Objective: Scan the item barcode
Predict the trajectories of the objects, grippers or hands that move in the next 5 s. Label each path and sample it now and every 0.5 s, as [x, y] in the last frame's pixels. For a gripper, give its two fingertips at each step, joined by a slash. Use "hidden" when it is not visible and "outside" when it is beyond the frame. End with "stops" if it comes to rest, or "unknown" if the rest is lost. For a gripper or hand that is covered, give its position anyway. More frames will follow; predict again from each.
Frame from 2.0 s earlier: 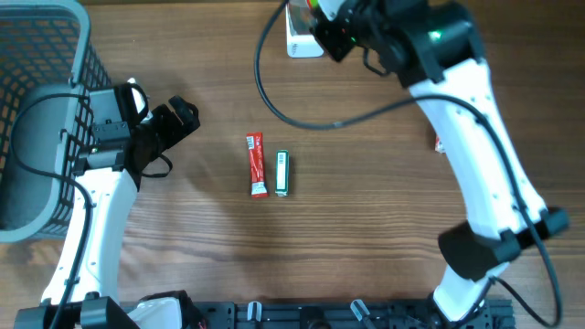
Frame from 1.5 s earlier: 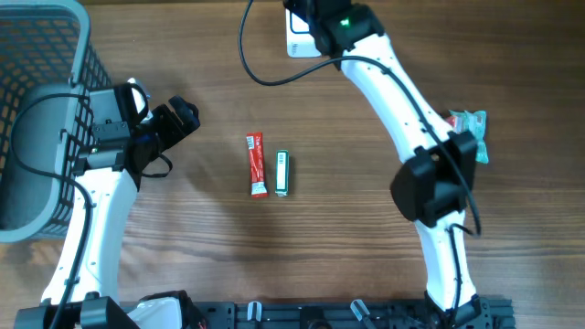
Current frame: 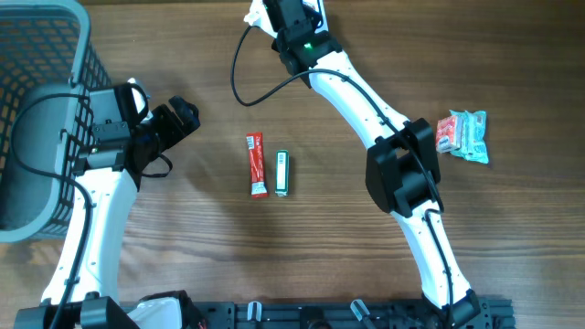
right gripper: outside outside outside [416, 128]/[441, 130] [378, 109]/[402, 108] [390, 133]/[413, 137] [322, 146]/[342, 152] [262, 169]/[284, 176] [257, 183]/[282, 189] [263, 183]/[286, 188] [272, 180]/[290, 184]

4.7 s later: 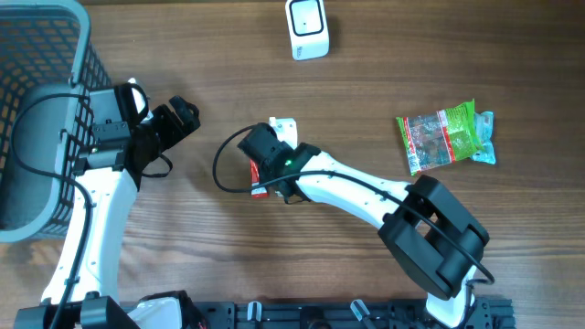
slim green and white box: [282, 173] hidden hidden [346, 141] [346, 141] [346, 141] [346, 141] hidden [359, 139] stops
right gripper: [265, 183]/[288, 188] [276, 179]/[291, 181] [315, 150]/[329, 151] [328, 149]/[353, 151] [332, 143]/[355, 143] [337, 147]/[355, 147] [341, 148]/[357, 148] [348, 147]/[363, 147] [351, 137]/[367, 137] stops

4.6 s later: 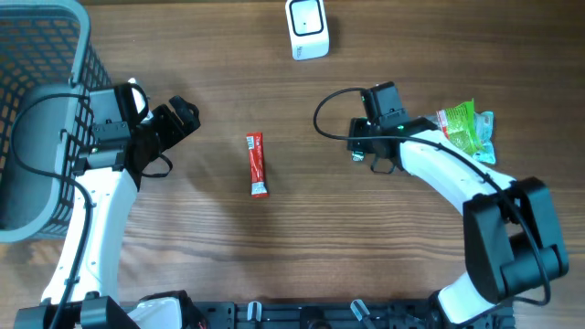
slim green and white box: [359, 139] [362, 139] [367, 142] [375, 146] [378, 147] [366, 143] [365, 144] [360, 144] [360, 144] [358, 136] [349, 94]
right gripper: [352, 138]/[367, 139] [355, 140]/[370, 142] [356, 144]/[374, 146] [354, 149]/[378, 154] [357, 143]/[385, 155] [347, 154]/[373, 155] [340, 142]/[370, 142] [343, 158]/[368, 156] [349, 157]/[368, 156] [351, 149]/[367, 148] [343, 107]/[360, 105]

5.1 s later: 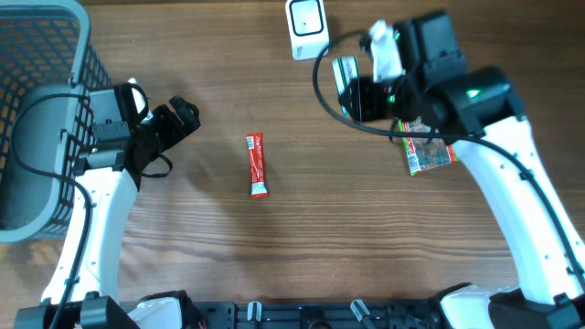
slim green and white box: [347, 86] [295, 27] [305, 14] [301, 20] [303, 16] [337, 35] [385, 116] [394, 169] stops
red stick sachet: [257, 164] [257, 164] [257, 164] [257, 164] [257, 164] [257, 164] [257, 164] [257, 164] [257, 164] [271, 156] [308, 133]
right gripper: [342, 99]/[358, 97] [289, 37]/[303, 35] [299, 14]/[311, 19] [298, 26]/[310, 32] [300, 21]/[312, 27] [333, 37]/[345, 39] [376, 115]/[395, 112] [354, 131]/[378, 133] [286, 126]/[310, 130] [262, 160]/[285, 164] [306, 141]/[318, 140]

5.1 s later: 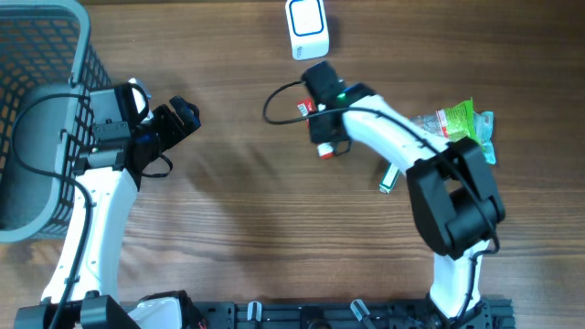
red stick sachet: [315, 129] [317, 128] [329, 127] stops
right gripper: [314, 137]/[324, 135] [329, 140]/[341, 137] [329, 158]/[341, 155] [321, 142]/[336, 143] [323, 142]/[337, 144] [325, 142]/[337, 145] [321, 146]/[335, 150] [324, 151]/[338, 154] [326, 151]/[340, 152] [321, 147]/[336, 149] [318, 145]/[334, 146]

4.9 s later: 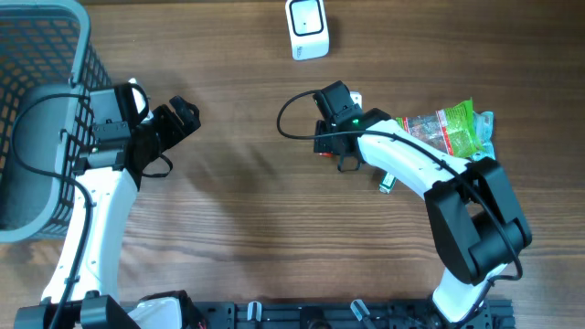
red stick sachet: [330, 126] [332, 127] [334, 129] [336, 130] [336, 129] [342, 126] [349, 122] [345, 111] [339, 112] [332, 133] [332, 120]
right gripper: [317, 144]/[334, 146] [322, 146]/[338, 147] [327, 147]/[342, 147] [332, 149]/[346, 148] [336, 149]/[348, 147] [344, 147]/[352, 146] [353, 145]/[358, 146] [361, 139]/[365, 141] [360, 143]/[365, 147] [349, 161]/[354, 164] [347, 149]/[352, 153]

